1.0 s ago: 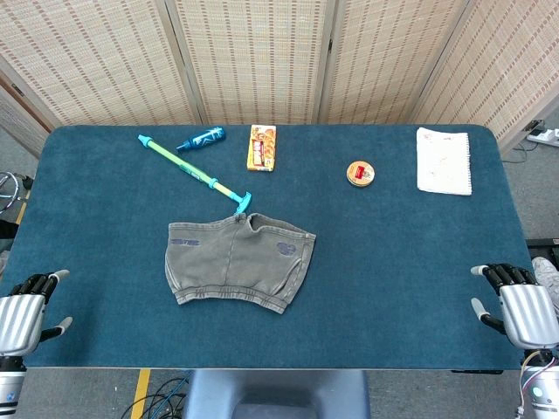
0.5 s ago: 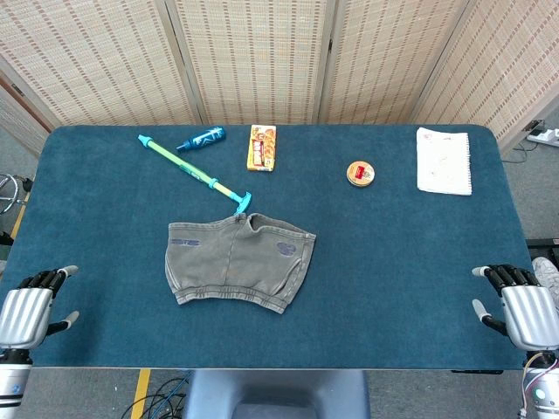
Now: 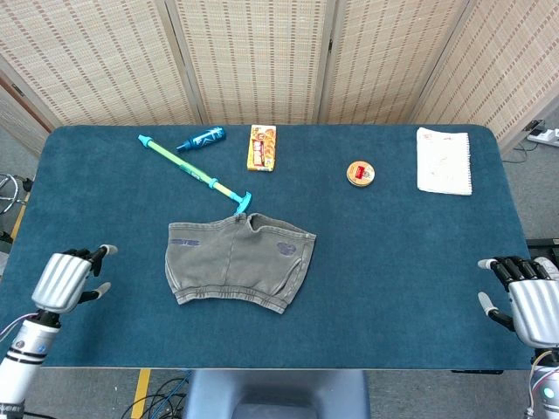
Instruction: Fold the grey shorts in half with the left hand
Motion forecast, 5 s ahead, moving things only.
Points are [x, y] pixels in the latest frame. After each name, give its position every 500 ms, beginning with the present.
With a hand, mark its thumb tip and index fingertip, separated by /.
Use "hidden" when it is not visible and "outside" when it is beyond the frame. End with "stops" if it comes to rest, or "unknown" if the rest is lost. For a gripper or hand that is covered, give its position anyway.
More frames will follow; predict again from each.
grey shorts: [239, 260] [239, 260] [239, 260] [239, 260] [241, 260] [242, 259] [246, 259] [255, 259] [268, 260] stops
left robot hand: [108, 285]/[116, 250] [144, 268]/[158, 242] [156, 270]/[170, 242] [165, 270]/[181, 242] [173, 268]/[188, 240] [177, 267]/[190, 243] [189, 263]/[203, 242] [220, 261]/[234, 242] [266, 272]/[280, 255] [292, 274]/[308, 254] [279, 268]/[298, 233]
right robot hand: [481, 294]/[480, 264] [486, 295]/[485, 264] [490, 298]/[489, 266] [493, 299]/[493, 268] [499, 302]/[499, 270] [498, 302]/[499, 271] [500, 303]/[501, 271] [507, 306]/[509, 274] [517, 312]/[519, 280] [523, 316]/[526, 284] [525, 315]/[528, 283]

